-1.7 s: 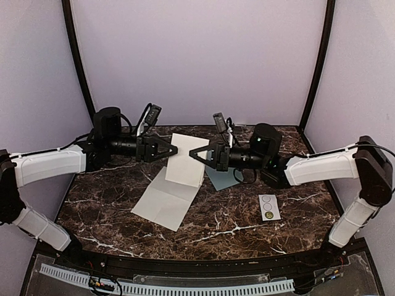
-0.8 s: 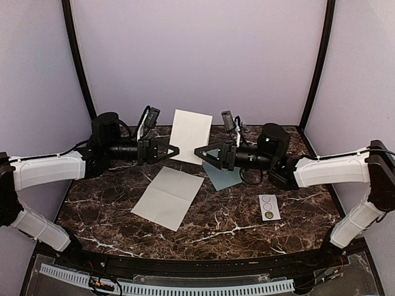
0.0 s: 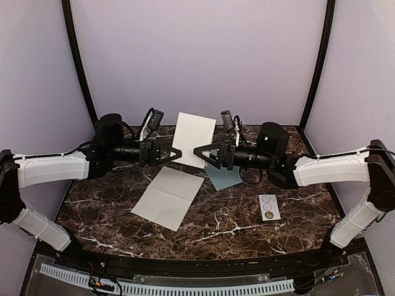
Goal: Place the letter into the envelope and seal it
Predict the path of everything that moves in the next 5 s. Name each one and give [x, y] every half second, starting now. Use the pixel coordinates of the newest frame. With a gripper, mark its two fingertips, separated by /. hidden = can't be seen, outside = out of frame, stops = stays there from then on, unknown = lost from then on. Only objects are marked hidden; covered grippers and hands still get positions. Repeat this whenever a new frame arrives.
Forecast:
folded cream letter: [193, 140] [198, 146] [201, 144] [205, 140] [213, 144] [233, 143] [237, 148] [236, 155] [236, 163] [233, 167] [226, 169]
robot's left gripper: [181, 155]/[181, 155] [186, 163]/[186, 163] [185, 157]/[185, 157] [198, 158]/[198, 158] [200, 160]/[203, 160] [207, 169]/[217, 167] [201, 172]/[211, 167] [204, 171]/[214, 167] [204, 177]/[213, 174] [206, 177]/[215, 173] [207, 176]/[215, 173]
robot's right gripper: [195, 150]/[199, 148] [199, 135]/[199, 135] [210, 141]/[215, 139] [217, 146]/[219, 143] [220, 142]/[220, 142] [239, 145]/[239, 145] [242, 147]/[242, 147] [241, 152]/[241, 152] [241, 161]/[241, 161] [239, 166]/[239, 166] [229, 170]/[229, 170]

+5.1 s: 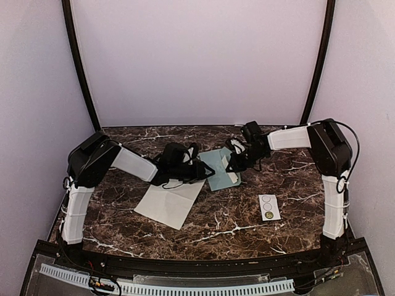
folded cream letter: [224, 170] [223, 186] [221, 200] [217, 206] [217, 207] [217, 207] [217, 208] [215, 210] stops
creased white paper sheet: [171, 197] [164, 200] [159, 203] stops
light blue envelope: [220, 169] [219, 185] [217, 199] [214, 205] stops
robot's left gripper: [207, 176]/[214, 173] [191, 179]/[201, 177] [189, 184]/[199, 182] [184, 200]/[194, 196] [189, 205]/[197, 201] [190, 212]/[198, 208] [193, 211]/[199, 208] [194, 211]/[199, 209] [194, 211]/[199, 208] [189, 208]/[198, 205] [192, 216]/[200, 213]
robot's right gripper: [227, 171]/[227, 171] [229, 181]/[229, 181] [223, 202]/[223, 202] [220, 192]/[231, 190] [222, 194]/[228, 193] [224, 200]/[230, 198] [224, 201]/[227, 200] [221, 205]/[223, 204] [218, 207]/[220, 206] [218, 197]/[226, 196] [224, 202]/[232, 201]

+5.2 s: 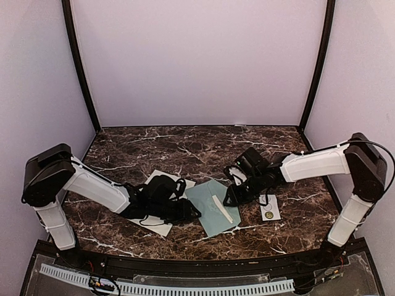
robot's left gripper: [193, 217]/[201, 215] [195, 218]/[201, 215] [196, 218]/[202, 216] [196, 218]/[202, 216] [196, 218]/[202, 216] [196, 218]/[202, 216] [193, 214]/[200, 211] [153, 176]/[167, 170] [137, 199]/[152, 191] [138, 200]/[149, 194] [137, 202]/[147, 197]
robot's right gripper: [224, 204]/[230, 203] [223, 207]/[225, 207] [222, 210]/[224, 209] [224, 207]/[229, 206] [222, 208]/[226, 207] [220, 210]/[224, 209] [219, 209]/[225, 207] [206, 188]/[219, 185] [186, 183]/[200, 179] [182, 183]/[195, 180] [186, 182]/[198, 180]

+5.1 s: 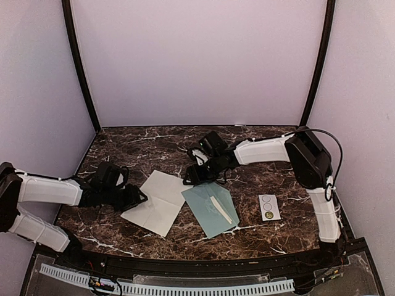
folded cream letter: [214, 213] [214, 213] [214, 214] [216, 217] [225, 225] stops
creased white paper sheet: [158, 203] [157, 203] [156, 204] [156, 198] [171, 161] [186, 157] [188, 153] [189, 157] [190, 160] [191, 157] [192, 164]
light blue envelope: [211, 208] [211, 209] [211, 211] [214, 213] [222, 222] stops
robot's left gripper: [137, 203]/[147, 198] [139, 203]/[148, 198] [140, 203]/[149, 198] [129, 190]/[140, 183] [124, 160]/[139, 154] [142, 152]/[152, 153] [162, 153]/[165, 160] [165, 153]/[169, 161] [168, 154]/[169, 160] [172, 156]/[172, 162] [172, 158]/[172, 160]
robot's right gripper: [184, 184]/[196, 182] [181, 185]/[190, 184] [184, 187]/[186, 187] [183, 178]/[183, 178] [184, 140]/[184, 140] [197, 136]/[197, 136] [211, 133]/[211, 133] [213, 133]/[213, 133] stops

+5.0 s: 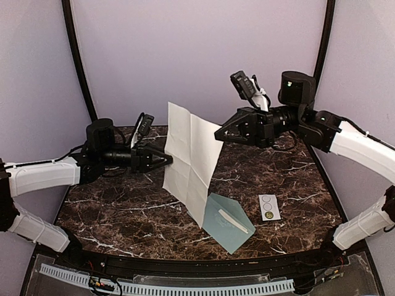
creased white paper sheet: [191, 163] [194, 161] [195, 154] [195, 167] [195, 169] [194, 174] [193, 182] [194, 185] [194, 187] [192, 186] [191, 185]
robot's left gripper: [173, 158]/[172, 160] [169, 165]/[169, 165] [169, 154]/[169, 154] [170, 150]/[169, 150] [169, 150]/[168, 150] [169, 152]/[168, 152] [171, 161]/[171, 161] [173, 157]/[172, 158] [167, 149]/[170, 157] [171, 155]/[170, 163] [175, 166]/[175, 168]
robot's right gripper: [215, 136]/[215, 135] [221, 132]/[221, 131] [241, 133]/[242, 135] [238, 148]/[238, 145] [227, 158]/[231, 152] [211, 151]/[215, 139] [197, 172]/[198, 166] [198, 174]/[198, 173] [200, 181]/[200, 181] [198, 174]/[198, 174] [197, 176]/[198, 175]

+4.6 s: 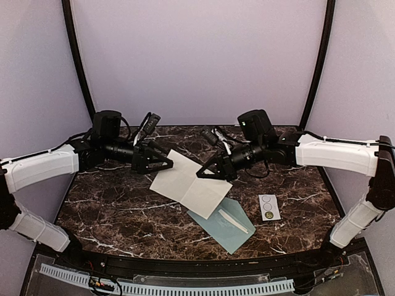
creased white paper sheet: [191, 184] [191, 186] [185, 167] [184, 166] [186, 163] [188, 161] [189, 158] [189, 160] [191, 164] [196, 168] [199, 168]
robot's left gripper: [173, 158]/[172, 165] [175, 167]/[175, 167] [166, 152]/[166, 153] [165, 151]/[165, 151] [164, 150]/[164, 150] [156, 141]/[159, 146] [134, 125]/[143, 126] [159, 148]/[164, 150] [178, 156]/[176, 163] [186, 160]/[184, 165] [189, 164]/[188, 166]
robot's right gripper: [198, 175]/[198, 174] [197, 176]/[198, 174] [208, 176]/[211, 171] [206, 164]/[209, 162] [204, 164]/[204, 163] [210, 157]/[210, 157] [216, 151]/[216, 151] [215, 156]/[215, 156] [207, 158]/[207, 157] [204, 158]/[204, 157] [203, 158]/[203, 158]

